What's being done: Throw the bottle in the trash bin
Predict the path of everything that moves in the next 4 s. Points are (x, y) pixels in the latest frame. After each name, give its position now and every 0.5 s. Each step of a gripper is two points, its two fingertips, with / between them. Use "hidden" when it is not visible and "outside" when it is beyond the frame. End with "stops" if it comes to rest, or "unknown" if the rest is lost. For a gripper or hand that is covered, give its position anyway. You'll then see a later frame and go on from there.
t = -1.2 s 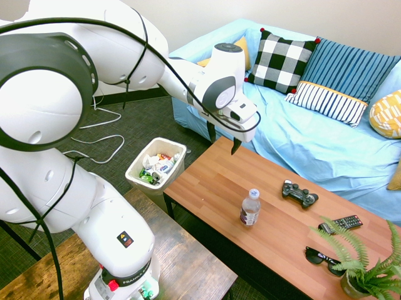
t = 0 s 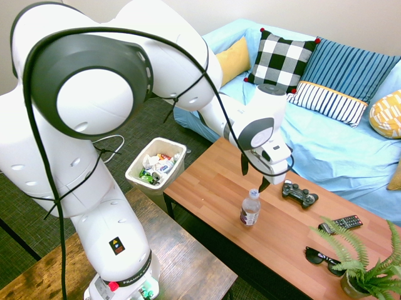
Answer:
clear plastic bottle: (251, 208) (251, 208) (251, 208) (251, 208) (252, 201) (210, 165) (167, 130) (164, 137) (160, 143)
gripper: (262, 191)/(248, 175) (260, 207)/(247, 191) (260, 209)/(247, 192) (260, 208)/(250, 195) (258, 197)/(252, 191) (219, 118)/(214, 114) (166, 116)/(162, 114) (154, 132)/(150, 130) (158, 136)/(154, 134)

